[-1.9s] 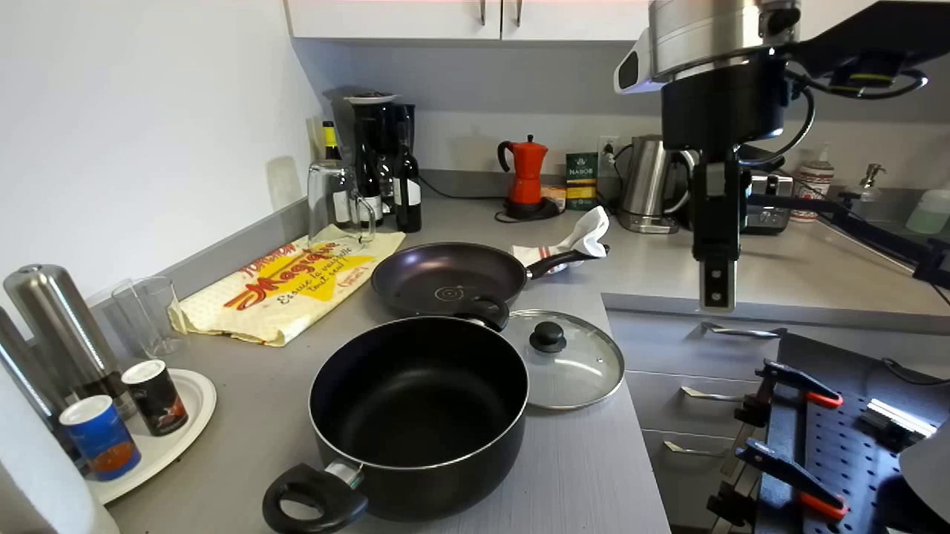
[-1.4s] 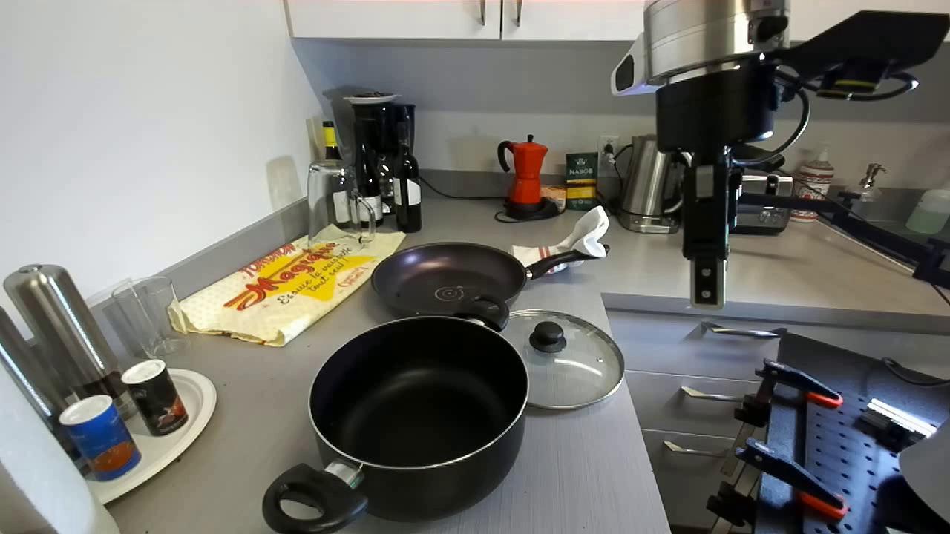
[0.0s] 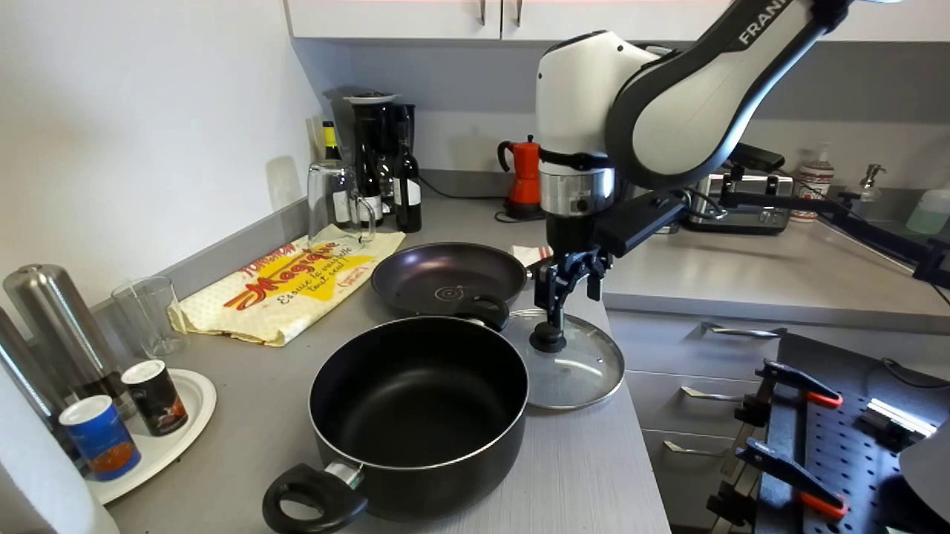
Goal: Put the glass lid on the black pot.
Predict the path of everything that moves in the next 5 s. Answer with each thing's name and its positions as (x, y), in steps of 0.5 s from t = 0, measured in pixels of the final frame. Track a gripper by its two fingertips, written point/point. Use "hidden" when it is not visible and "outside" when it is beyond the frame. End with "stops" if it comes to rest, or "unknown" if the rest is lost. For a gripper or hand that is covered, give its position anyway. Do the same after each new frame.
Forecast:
glass lid with black knob: (551, 357) (551, 357) (551, 357) (552, 357) (552, 356) (563, 350) (573, 347) (583, 344) (595, 338) (611, 324) (600, 313)
gripper: (590, 299)/(556, 327) (570, 309)/(535, 333) (562, 314)/(528, 337) (552, 324)/(533, 335) (553, 323)/(534, 334) (565, 319)/(546, 329) (568, 307)/(549, 317) (582, 307)/(563, 318) (596, 302)/(576, 313) (609, 284)/(589, 297) (617, 271)/(597, 285)

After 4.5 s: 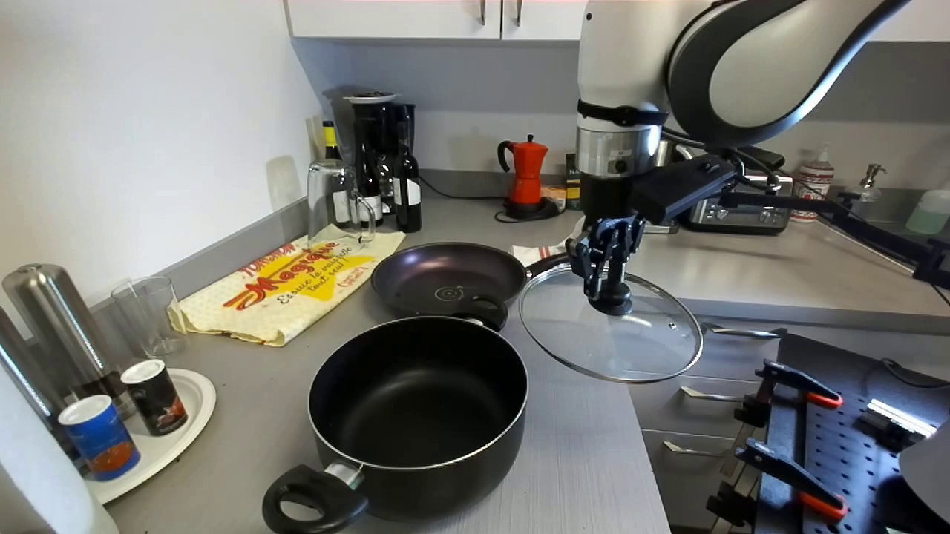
glass lid with black knob: (612, 323) (599, 313) (587, 302) (569, 294) (524, 302) (482, 318) (451, 335) (429, 351) (409, 364) (404, 355) (401, 364)
gripper: (610, 283)/(590, 296) (617, 270)/(597, 285) (604, 258)/(584, 274) (569, 249)/(549, 266) (524, 257)/(504, 275) (481, 271)/(460, 292) (445, 289)/(423, 314) (421, 306)/(398, 333) (410, 312)/(386, 340) (402, 302)/(378, 329) (402, 307)/(377, 335)

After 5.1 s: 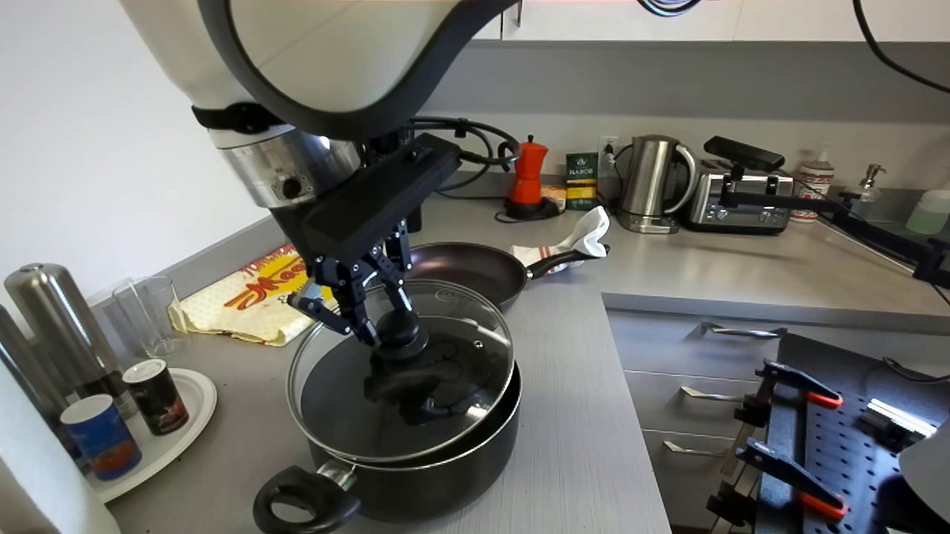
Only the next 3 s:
glass lid with black knob: (401, 368) (399, 364) (404, 365) (407, 376) (409, 382) (407, 391) (405, 397)
gripper: (401, 310)/(376, 339) (403, 308)/(376, 334) (408, 309)/(381, 333) (411, 318)/(384, 343) (414, 326)/(388, 352) (411, 332)/(385, 359) (416, 321)/(367, 372)

